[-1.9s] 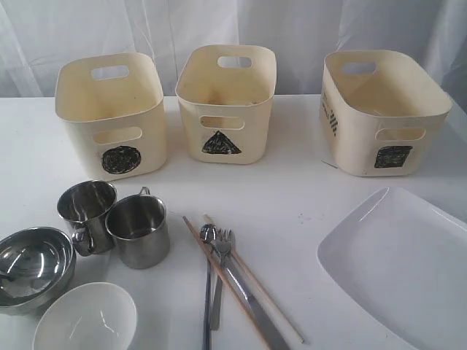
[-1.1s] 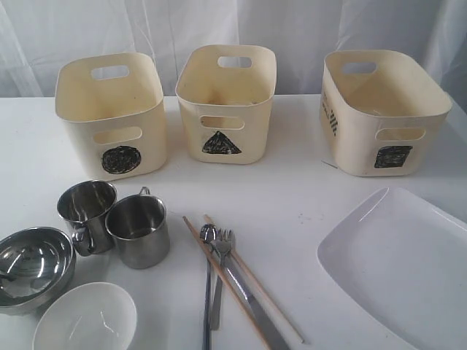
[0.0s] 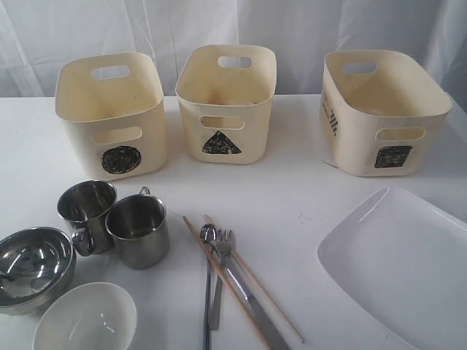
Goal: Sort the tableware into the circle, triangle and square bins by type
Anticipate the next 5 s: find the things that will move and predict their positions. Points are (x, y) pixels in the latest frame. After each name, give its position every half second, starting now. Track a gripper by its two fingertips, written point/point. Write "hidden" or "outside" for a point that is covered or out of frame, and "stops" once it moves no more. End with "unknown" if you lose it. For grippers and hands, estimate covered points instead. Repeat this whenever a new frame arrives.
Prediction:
steel bowl: (31, 271) (31, 271) (30, 271) (28, 271) (27, 271) (25, 238) (25, 158) (24, 78) (45, 39) (81, 59) (100, 113)
robot's left gripper: outside outside outside outside/(18, 244) outside/(7, 263) outside/(1, 268) outside outside (10, 19)/(19, 17) (41, 45)/(49, 43) (47, 44)/(82, 31)

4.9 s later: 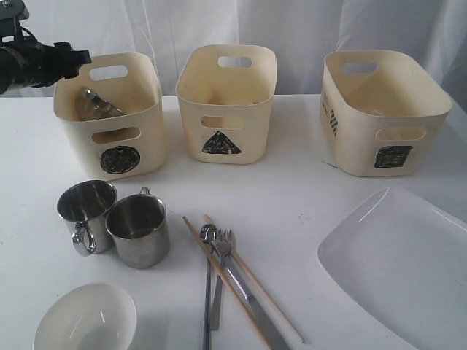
steel mug: (88, 217) (88, 217) (88, 217) (88, 217) (88, 217) (88, 217) (87, 217) (76, 196) (74, 123) (76, 59) (85, 75)
robot's left gripper: (56, 62)/(90, 51) outside/(2, 108) (22, 227)/(35, 226) (54, 226)/(66, 224) (41, 233)/(86, 227) (53, 186)/(95, 177) (63, 216)/(98, 208) (72, 206)/(79, 205) (16, 19)/(24, 18) (58, 53)/(69, 50) (43, 47)/(83, 28)

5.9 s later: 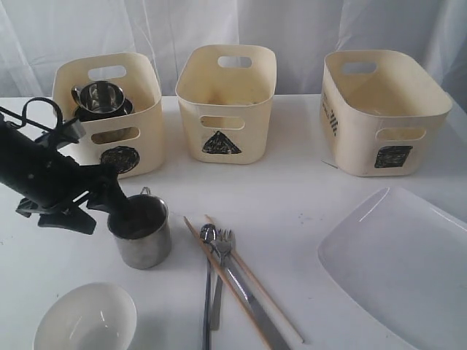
steel mug: (139, 230) (139, 230) (120, 201) (106, 165) (101, 121) (97, 77) (102, 71) (110, 82) stops
robot's left gripper: (100, 231)/(143, 211) (101, 235)/(143, 217) (114, 230)/(123, 227) (84, 136)/(93, 134) (44, 56)/(55, 54) (65, 43)/(74, 42) (89, 49)/(97, 48) (84, 62)/(117, 53) (59, 94)/(100, 91) (43, 235)/(84, 234) (72, 287)/(106, 293)

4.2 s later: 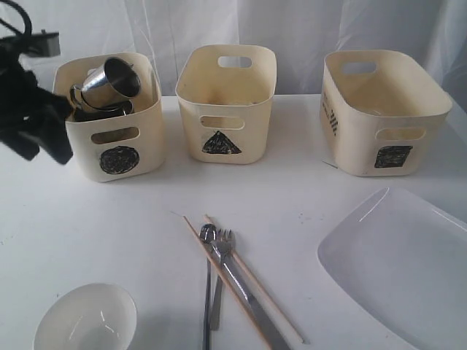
steel mug: (111, 82) (111, 82) (111, 82) (111, 82) (111, 82) (111, 82) (111, 82) (111, 82) (123, 82) stops
white bowl: (85, 323) (85, 323) (85, 323) (85, 323) (94, 311) (96, 308) (96, 139) (51, 7) (105, 81) (119, 115) (124, 128)
robot's left gripper: (41, 157)/(84, 156) (40, 280)/(78, 286) (76, 290)/(108, 298) (69, 301)/(93, 309) (82, 295)/(87, 296) (83, 294)/(88, 295) (72, 116)/(77, 117) outside (80, 56)/(95, 57) (39, 49)/(76, 46) outside

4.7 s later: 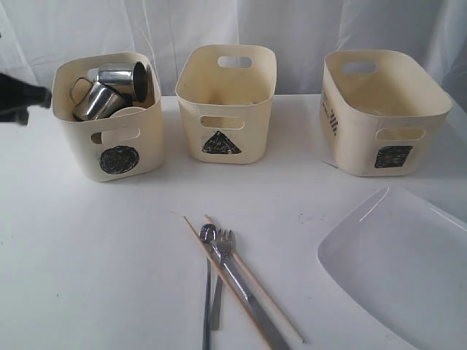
robot's left gripper: (3, 112)/(37, 109) outside outside outside outside outside outside outside outside stops

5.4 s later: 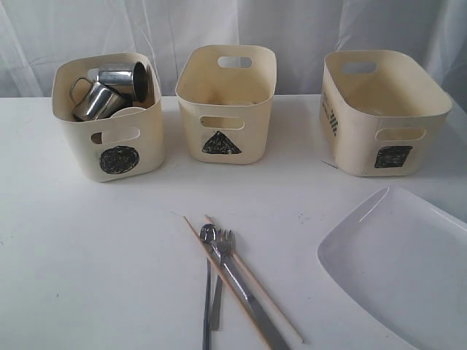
wooden chopstick: (227, 284) (227, 284) (227, 284) (227, 284) (227, 284) (227, 284) (223, 286) (217, 288) (149, 97) (187, 15) (225, 17)
wooden chopstick: (254, 279) (254, 279) (254, 279) (254, 279) (254, 279) (254, 279) (256, 277) (259, 276) (266, 271) stops
long steel spoon: (207, 289) (207, 289) (207, 289) (207, 289) (207, 289) (207, 289) (197, 292) (183, 296) stops
steel fork: (220, 279) (220, 279) (220, 279) (220, 279) (220, 279) (220, 279) (214, 284) (207, 292) stops
robot's right gripper: outside outside outside (317, 242)/(317, 242) (218, 301)/(223, 297) (212, 312)/(232, 290) (222, 318)/(240, 297) (230, 306)/(233, 302) (140, 113)/(146, 110) outside (216, 25)/(221, 26)

